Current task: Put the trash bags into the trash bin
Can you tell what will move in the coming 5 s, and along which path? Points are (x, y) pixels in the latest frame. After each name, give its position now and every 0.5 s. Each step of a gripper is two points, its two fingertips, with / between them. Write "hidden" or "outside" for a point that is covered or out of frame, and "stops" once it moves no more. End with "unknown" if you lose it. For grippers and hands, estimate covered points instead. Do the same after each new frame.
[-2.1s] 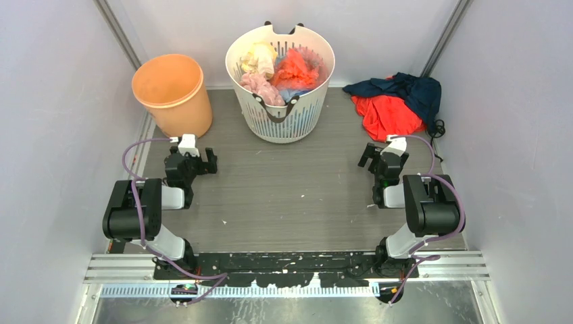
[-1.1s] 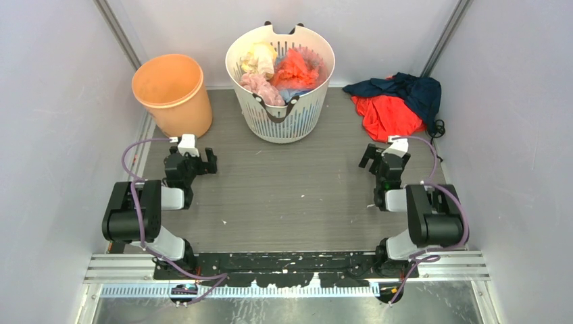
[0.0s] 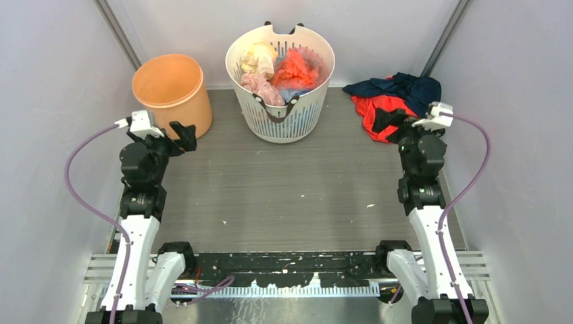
pale yellow trash bag: (259, 60) (259, 60) (259, 60) (259, 60) (259, 60) (259, 60) (259, 60) (259, 60) (261, 57) (270, 56) (293, 62)
robot's left gripper: (166, 129)/(193, 125) (163, 95)/(189, 90) (182, 62)/(202, 56) (198, 78)/(225, 76) (190, 107)/(218, 105) (189, 123)/(217, 122) (191, 128)/(219, 127) (192, 128)/(219, 127) (192, 128)/(220, 128) (193, 129)/(220, 128) (185, 129)/(214, 128)
robot's right gripper: (379, 108)/(405, 116) (362, 58)/(377, 68) (318, 27)/(335, 40) (300, 45)/(323, 51) (278, 52)/(298, 55) (261, 62)/(279, 63) (260, 64)/(269, 64) (260, 65)/(272, 66) (265, 64)/(265, 64) (272, 40)/(272, 40) (283, 36)/(283, 36)

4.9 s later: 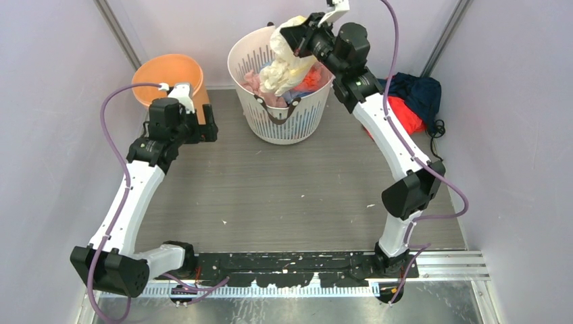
pale yellow trash bag: (286, 58) (332, 86) (350, 102) (342, 107) (341, 118) (341, 123) (342, 124) (349, 130) (361, 145) (365, 159) (351, 165)
orange trash bin: (173, 97) (173, 97) (175, 94) (176, 93) (176, 93) (177, 98) (188, 125) (212, 142) (255, 163) (276, 168) (277, 168)
robot's left gripper: (188, 129)/(216, 128) (157, 110)/(187, 104) (163, 102)/(190, 99) (178, 99)/(202, 99) (186, 84)/(209, 86) (197, 92)/(203, 92) (210, 115)/(214, 115) (248, 152)/(252, 153) (294, 163)/(298, 166) (314, 166)/(322, 171) (318, 156)/(328, 164)
robot's right gripper: (282, 30)/(282, 30) (326, 44)/(326, 44) (345, 82)/(345, 82) (341, 92)/(341, 92) (339, 97)/(339, 97) (340, 102)/(340, 102) (340, 102)/(340, 102) (344, 112)/(344, 112) (363, 121)/(363, 121) (367, 134)/(367, 134) (355, 148)/(355, 148)

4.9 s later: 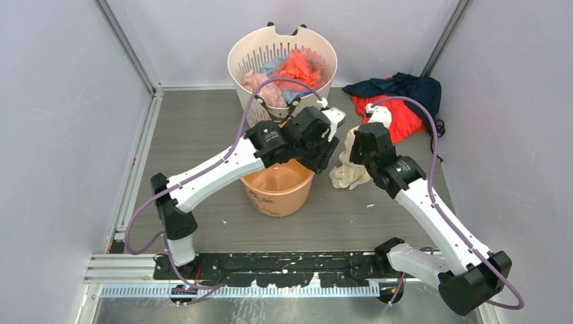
pale yellow trash bag: (352, 165) (349, 164) (346, 164) (343, 167) (340, 170) (335, 172) (332, 173) (330, 174) stops
orange trash bin: (277, 168) (277, 168) (277, 168) (273, 173) (268, 178) stops
white laundry basket: (282, 84) (282, 84) (282, 84) (279, 87) (276, 91) (229, 88) (205, 92) (190, 98) (180, 101) (179, 101) (178, 95)
red trash bag: (298, 72) (298, 72) (298, 72) (297, 77) (295, 85) (245, 76) (219, 78) (200, 83) (192, 85) (192, 85) (191, 79)
pink trash bag: (264, 89) (264, 89) (264, 89) (258, 92) (249, 95) (208, 95) (189, 102) (177, 111) (172, 115) (172, 115) (170, 107)
blue trash bag: (285, 82) (285, 82) (285, 82) (282, 85) (279, 89) (231, 84) (207, 89) (191, 95) (184, 98) (184, 98) (183, 93)
robot's left gripper: (317, 160)/(327, 167) (266, 95)/(288, 104) (216, 75)/(239, 75) (229, 76)/(239, 75) (221, 73)/(222, 73) (178, 78)/(179, 78) (144, 99)/(145, 98) (126, 120)/(130, 115) (126, 116)/(146, 100) (175, 155)/(192, 146) (197, 161)/(214, 155)
robot's right gripper: (356, 148)/(356, 148) (352, 147)/(352, 147) (350, 148)/(350, 148) (348, 149)/(348, 149) (345, 153)/(345, 153) (341, 156)/(341, 156) (336, 158)/(336, 158) (335, 159)/(335, 159) (331, 160)/(331, 160) stops

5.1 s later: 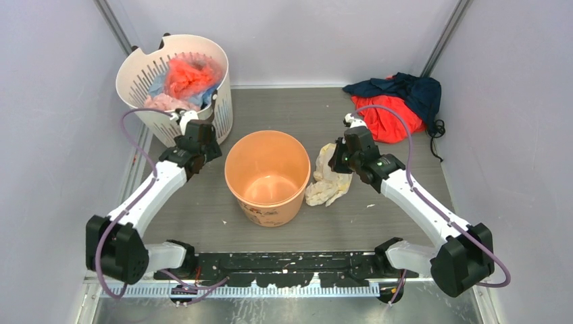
pale yellow trash bag: (329, 177) (329, 177) (330, 178) (330, 178) (337, 176) (354, 167) (371, 158) (388, 150) (398, 147) (365, 150) (337, 149)
orange trash bin: (268, 178) (268, 178) (268, 178) (268, 178) (274, 175) (291, 167) (307, 159) (319, 153) stops
robot's left gripper: (196, 156)/(213, 149) (192, 151)/(209, 145) (193, 183)/(211, 179) (218, 214)/(229, 208) (234, 225)/(244, 219) (256, 232)/(270, 230) (270, 216)/(284, 214) (284, 197)/(298, 196) (282, 187)/(302, 191) (291, 185)/(304, 197) (301, 177)/(310, 193)
robot's right gripper: (330, 164)/(330, 164) (332, 164)/(332, 164) (331, 167)/(331, 167) (330, 166)/(330, 166) (331, 161)/(331, 161) (347, 155)/(347, 155) (374, 142)/(374, 142) (398, 132)/(398, 132) (408, 129)/(408, 129) (368, 128)/(368, 128) (341, 131)/(341, 131)

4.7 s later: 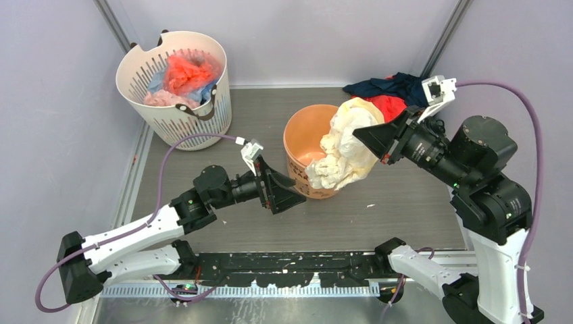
pale yellow trash bag: (346, 146) (330, 152) (326, 151) (321, 150) (312, 152) (296, 145) (303, 115) (293, 83) (293, 82) (295, 80) (298, 74)
robot's left gripper: (296, 182)/(306, 196) (305, 178)/(315, 193) (304, 183)/(305, 185) (279, 181)/(280, 182) (257, 182)/(258, 183) (231, 171)/(232, 172) (246, 134)/(247, 136) (236, 102)/(237, 103) (242, 103)/(243, 104) (244, 105)/(245, 105) (262, 101)/(263, 101)
robot's right gripper: (353, 128)/(353, 128) (336, 133)/(336, 133) (341, 134)/(341, 134) (365, 129)/(365, 129) (389, 123)/(389, 123) (391, 122)/(391, 122) (356, 128)/(382, 123) (363, 141)/(388, 135) (317, 121)/(322, 132) (318, 98)/(313, 111) (314, 106)/(313, 118)

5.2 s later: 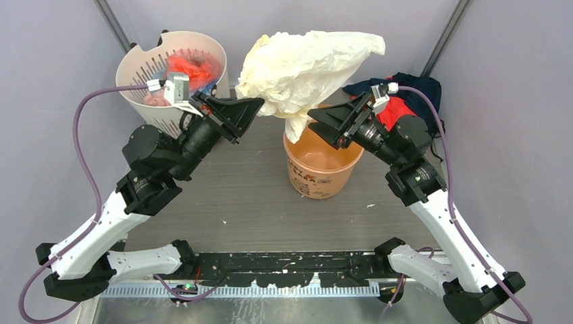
pale yellow trash bag: (301, 74) (303, 70) (303, 74) (311, 86) (276, 72) (300, 92) (313, 110) (315, 113) (308, 119) (305, 124) (304, 121)
robot's left gripper: (262, 97)/(262, 97) (263, 93)/(263, 94) (259, 88)/(260, 88) (251, 82)/(252, 83) (242, 73)/(243, 73) (262, 88)/(263, 89) (287, 102)/(288, 103) (291, 104)/(291, 105) (281, 98)/(288, 105) (270, 100)/(280, 106) (280, 106)/(280, 107)
robot's right gripper: (309, 112)/(310, 124) (306, 116)/(308, 127) (301, 129)/(301, 129) (321, 145)/(321, 145) (328, 148)/(336, 147) (313, 128)/(320, 126) (308, 133)/(315, 126) (308, 133)/(316, 128) (317, 129)/(317, 129) (319, 117)/(319, 117) (315, 116)/(315, 116)

